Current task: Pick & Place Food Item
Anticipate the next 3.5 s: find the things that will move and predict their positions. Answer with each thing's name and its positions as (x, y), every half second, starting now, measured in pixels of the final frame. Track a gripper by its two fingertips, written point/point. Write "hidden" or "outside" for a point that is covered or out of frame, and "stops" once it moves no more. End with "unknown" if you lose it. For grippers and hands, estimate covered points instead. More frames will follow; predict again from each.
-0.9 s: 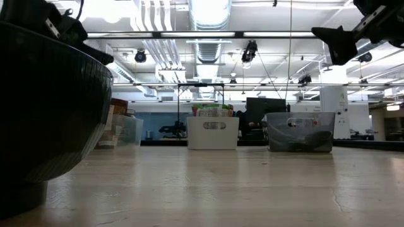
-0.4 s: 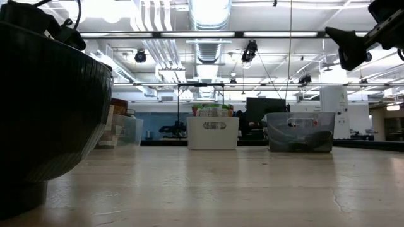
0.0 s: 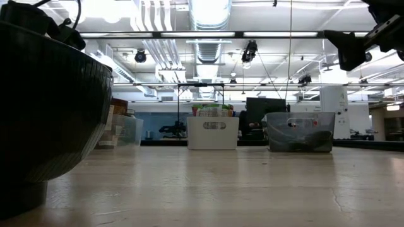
robot's left gripper: (111, 71)/(111, 71) (110, 77)/(110, 77) (105, 93)/(105, 93) stops
robot's right gripper: outside/(324, 34) (358, 5)/(323, 37) (358, 11)/(323, 39) stops

